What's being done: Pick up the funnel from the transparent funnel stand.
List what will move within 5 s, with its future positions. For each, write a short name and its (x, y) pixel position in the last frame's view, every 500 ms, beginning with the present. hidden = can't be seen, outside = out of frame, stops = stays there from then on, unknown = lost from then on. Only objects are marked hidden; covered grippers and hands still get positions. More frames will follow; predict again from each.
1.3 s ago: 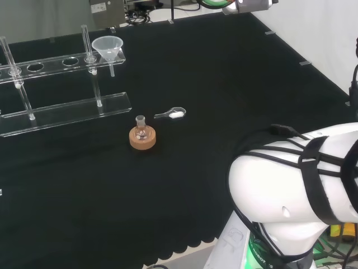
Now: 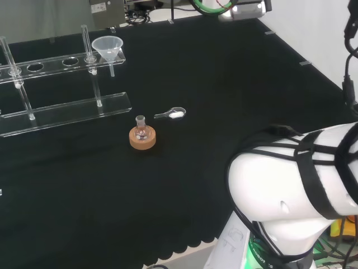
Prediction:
robot's hand: outside outside outside outside outside (116, 18) (105, 22) (102, 31) (100, 35) (100, 41) (100, 44)

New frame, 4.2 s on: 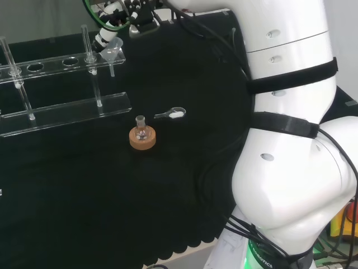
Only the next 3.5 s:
translucent plastic funnel: (109, 50) (109, 50) (109, 50) (108, 50) (108, 50) (107, 42) (107, 30) (112, 19)
robot's hand: (100, 36) (99, 42) (101, 45) (104, 47) (111, 49) (112, 44) (112, 30) (117, 15)

